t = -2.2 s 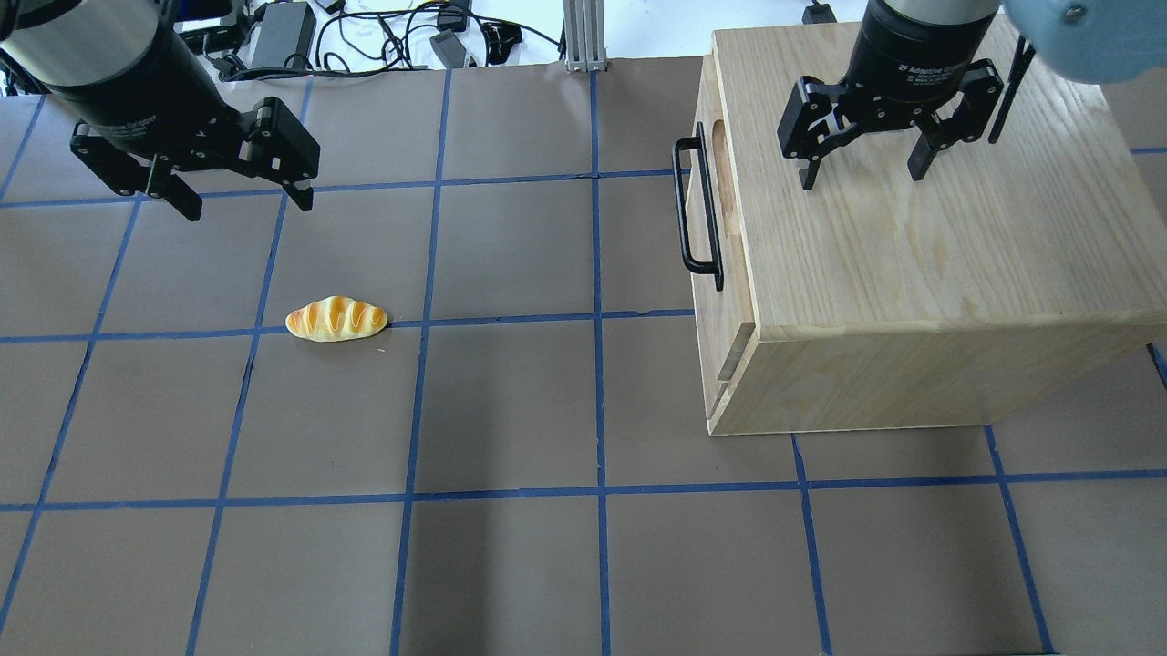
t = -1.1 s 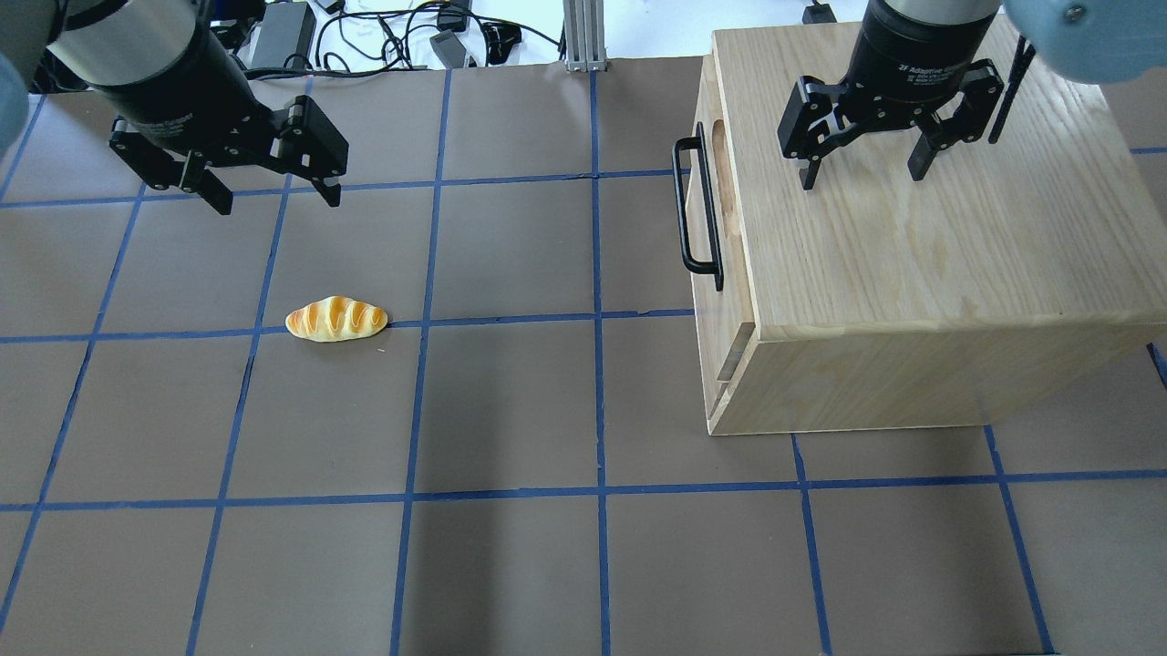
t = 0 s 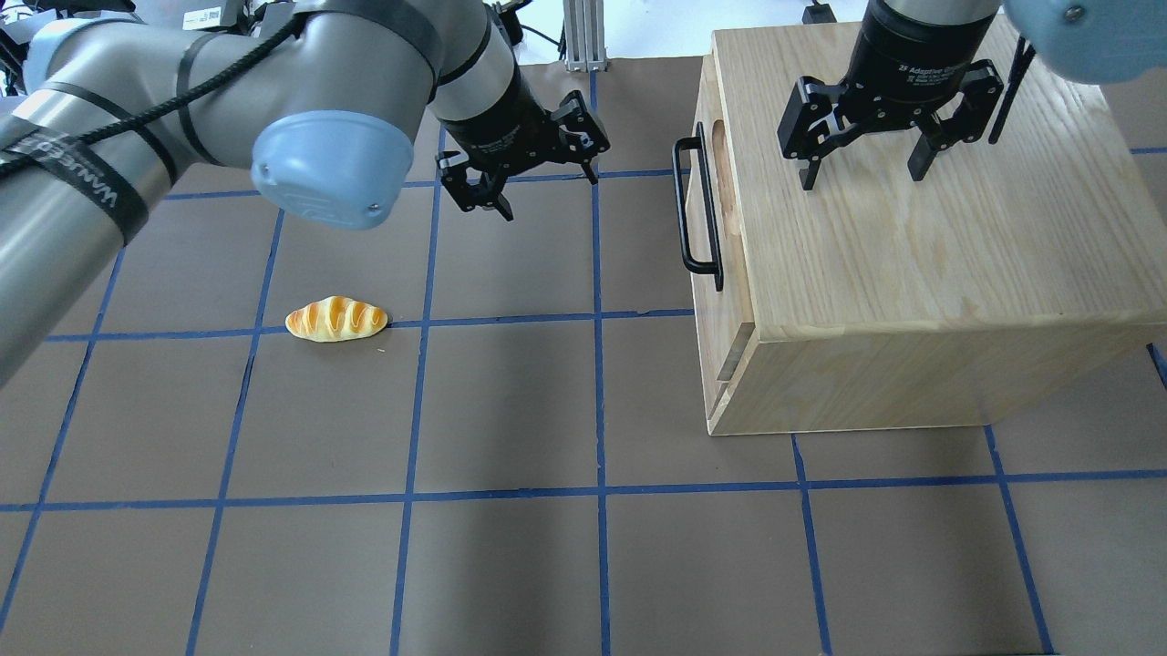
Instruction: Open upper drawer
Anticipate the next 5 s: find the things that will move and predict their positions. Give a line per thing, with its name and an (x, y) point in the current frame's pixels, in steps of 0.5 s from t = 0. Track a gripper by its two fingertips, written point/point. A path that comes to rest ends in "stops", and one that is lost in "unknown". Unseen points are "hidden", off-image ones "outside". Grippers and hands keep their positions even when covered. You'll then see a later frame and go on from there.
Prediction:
wooden drawer with black handle: (726, 219) (726, 219) (726, 219) (726, 219) (726, 219) (726, 219) (723, 219) (719, 219) (713, 219) (704, 219) (694, 220)
robot's left gripper: (514, 213)/(591, 180) (578, 238)/(650, 198) (606, 235)/(676, 189) (624, 233)/(694, 186) (624, 236)/(696, 196) (623, 239)/(695, 205) (610, 237)/(683, 209) (606, 237)/(680, 213) (589, 243)/(663, 222) (566, 233)/(640, 213) (546, 245)/(619, 229)

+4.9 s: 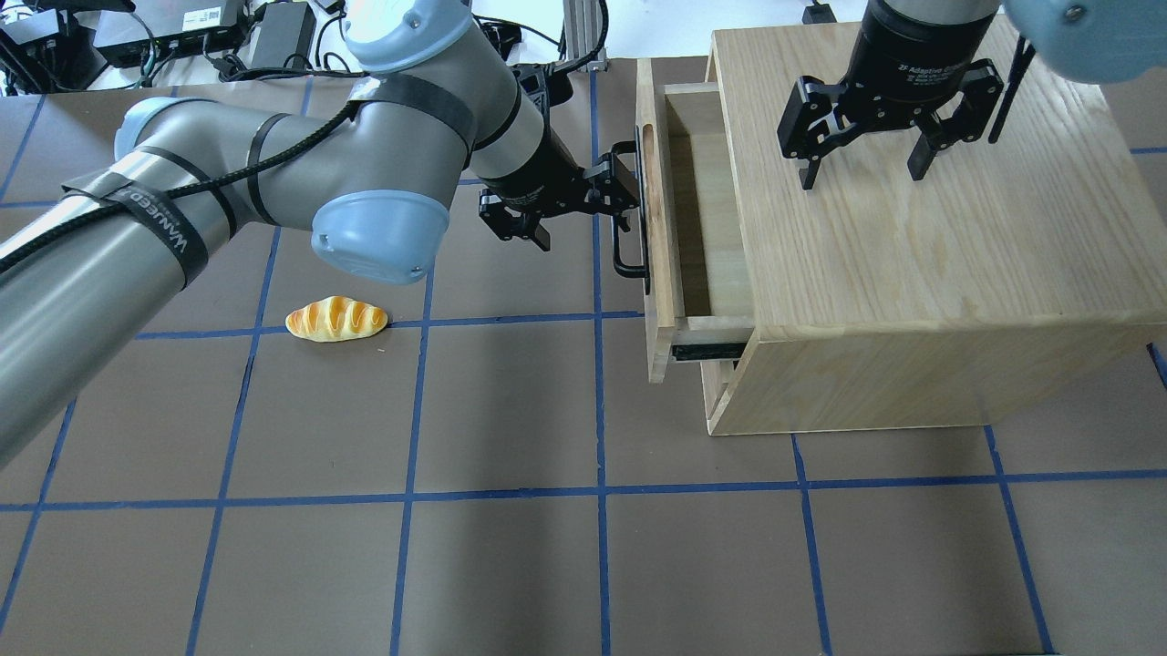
wooden drawer with black handle: (695, 220) (689, 220) (683, 220) (674, 220) (666, 222) (660, 222) (654, 222) stops
robot's left gripper: (548, 245)/(621, 228) (532, 240)/(605, 224) (526, 237)/(598, 226) (509, 233)/(580, 223) (493, 225)/(564, 216) (483, 219)/(552, 212) (463, 208)/(532, 201) (455, 203)/(524, 199) (415, 187)/(485, 182) (311, 173)/(397, 173) (248, 165)/(345, 166)

